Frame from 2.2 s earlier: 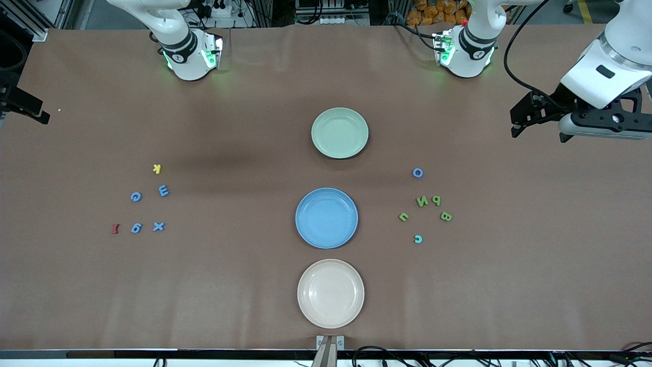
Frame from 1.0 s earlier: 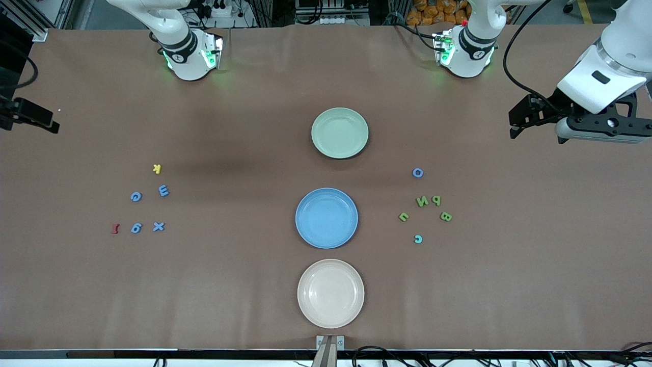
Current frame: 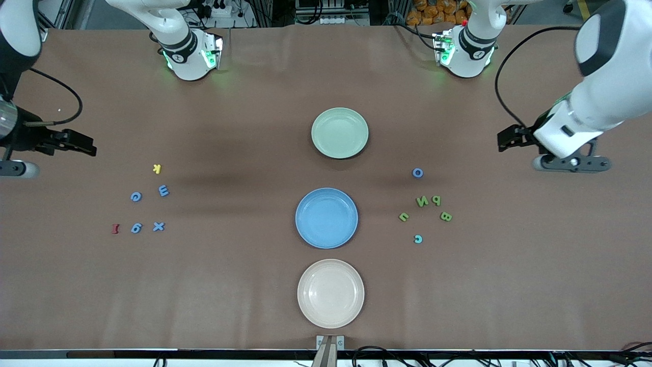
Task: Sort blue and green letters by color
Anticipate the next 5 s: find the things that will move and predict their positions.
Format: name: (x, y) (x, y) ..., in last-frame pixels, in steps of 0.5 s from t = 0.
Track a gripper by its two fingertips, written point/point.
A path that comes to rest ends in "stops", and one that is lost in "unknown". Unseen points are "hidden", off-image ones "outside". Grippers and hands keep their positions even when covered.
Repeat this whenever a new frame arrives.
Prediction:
robot's left gripper: (500, 149)/(537, 151) (474, 162)/(506, 164) (454, 182)/(482, 184) (438, 193)/(465, 194) (435, 197)/(461, 197) (432, 196)/(458, 197) (429, 201)/(455, 202) (427, 201)/(453, 202) (430, 202)/(456, 203) (429, 202)/(455, 203) (421, 200)/(447, 200)
robot's right gripper: (56, 152)/(95, 152) (90, 173)/(124, 171) (124, 188)/(152, 180) (136, 198)/(161, 186) (145, 201)/(169, 189) (147, 200)/(171, 188) (154, 198)/(169, 190) (158, 196)/(165, 192) (163, 196)/(170, 193) (187, 205)/(194, 203) (236, 214)/(244, 214)

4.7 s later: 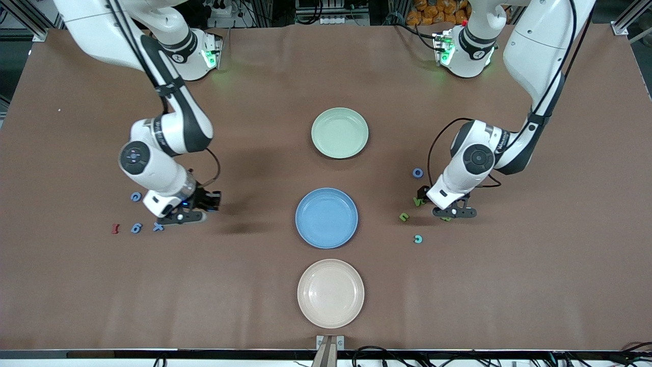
robot's left gripper: (424, 201)/(450, 201) (424, 201)/(450, 201) (425, 201)/(451, 202) (429, 202)/(455, 203) (429, 200)/(452, 201) (436, 202)/(444, 202) (429, 204)/(436, 204) (395, 189)/(402, 188) (362, 164)/(370, 163) (344, 138)/(351, 136) (336, 132)/(356, 127)
robot's right gripper: (208, 208)/(216, 208) (249, 218)/(257, 218) (276, 218)/(284, 218) (297, 217)/(304, 217) (311, 215)/(319, 214) (314, 216)/(326, 214) (302, 219)/(328, 217) (252, 236)/(279, 230) (190, 239)/(218, 230) (125, 229)/(155, 222) (121, 231)/(150, 226)

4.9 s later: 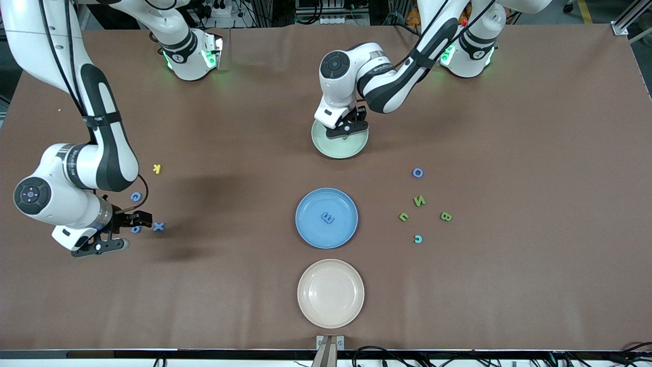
blue letter X: (159, 226) (159, 226) (159, 226) (159, 226) (185, 226) (227, 225) (270, 223) (292, 218) (308, 211) (319, 206) (319, 205)
robot's left gripper: (336, 130)/(353, 126) (354, 165)/(379, 155) (383, 198)/(406, 185) (394, 221)/(413, 202) (392, 227)/(410, 208) (393, 226)/(410, 209) (398, 224)/(403, 218) (399, 225)/(403, 219) (381, 215)/(387, 210) (343, 178)/(349, 174) (329, 138)/(337, 134)
robot's right gripper: (119, 230)/(149, 224) (136, 229)/(162, 226) (143, 226)/(168, 223) (153, 226)/(163, 225) (165, 229)/(174, 228) (212, 232)/(221, 233) (265, 226)/(274, 226) (299, 216)/(308, 215) (312, 207)/(332, 205) (278, 222)/(304, 218) (227, 234)/(253, 228)

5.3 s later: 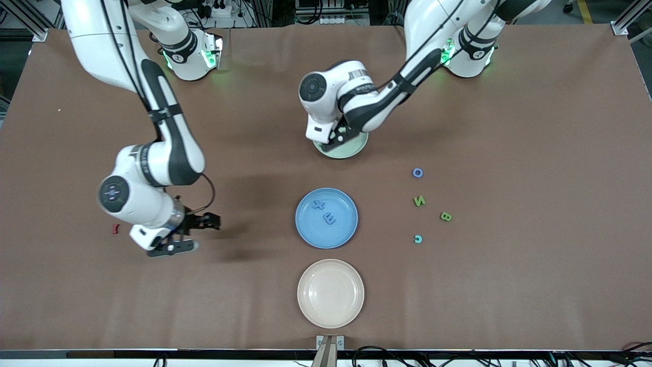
blue lowercase letter g: hidden hidden hidden hidden hidden (139, 231) hidden hidden hidden hidden (327, 222)
robot's left gripper: (329, 137)/(345, 128) (364, 175)/(387, 162) (386, 178)/(410, 168) (411, 199)/(435, 190) (409, 203)/(432, 193) (411, 204)/(430, 196) (416, 204)/(424, 200) (404, 202)/(412, 198) (373, 171)/(381, 168) (357, 143)/(365, 139) (345, 132)/(361, 124)
robot's right gripper: (190, 232)/(218, 227) (141, 227)/(168, 232) (125, 221)/(147, 234) (126, 221)/(147, 234) (127, 222)/(146, 236) (134, 229)/(145, 236) (148, 234)/(154, 238) (186, 236)/(193, 239) (240, 236)/(247, 237) (294, 228)/(302, 227) (316, 220)/(329, 217)

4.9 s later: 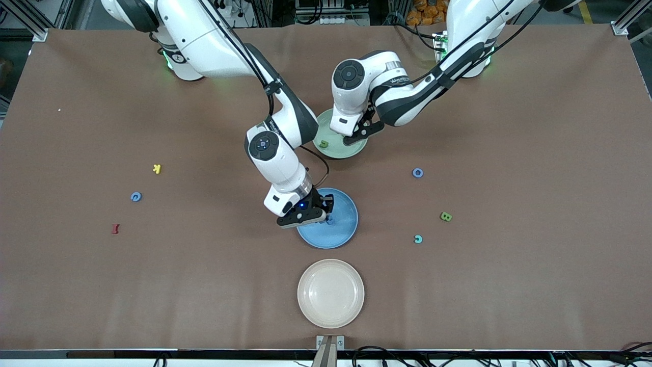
blue lowercase letter g: (328, 219) (323, 235) (321, 240) stops
robot's left gripper: (346, 131)/(359, 125) (364, 161)/(386, 146) (404, 202)/(427, 186) (429, 220)/(450, 203) (430, 227)/(445, 206) (442, 230)/(455, 208) (439, 229)/(450, 208) (442, 225)/(447, 217) (433, 222)/(437, 216) (390, 200)/(395, 194) (344, 163)/(350, 158)
robot's right gripper: (317, 220)/(327, 218) (304, 223)/(331, 217) (245, 239)/(271, 232) (180, 240)/(207, 235) (132, 221)/(160, 220) (116, 205)/(142, 207) (121, 197)/(145, 201) (127, 195)/(148, 199) (133, 198)/(141, 199) (136, 202)/(145, 203) (187, 216)/(196, 217)

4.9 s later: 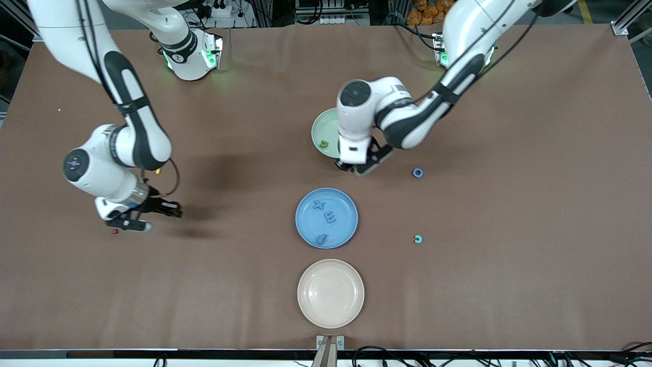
robot's left gripper: (350, 169)/(356, 164) (331, 143)/(337, 139) (328, 141)/(346, 129) (362, 170)/(386, 157) (418, 199)/(444, 186) (433, 194)/(463, 183) (462, 187)/(495, 180) (485, 176)/(521, 169) (498, 156)/(536, 150) (516, 135)/(558, 133) (524, 115)/(568, 117)
robot's right gripper: (174, 214)/(182, 215) (249, 219)/(258, 220) (290, 223)/(299, 223) (311, 221)/(325, 219) (296, 224)/(322, 222) (232, 236)/(258, 231) (152, 224)/(182, 219) (110, 206)/(143, 201) (74, 176)/(110, 173) (29, 150)/(72, 151) (15, 147)/(60, 150)

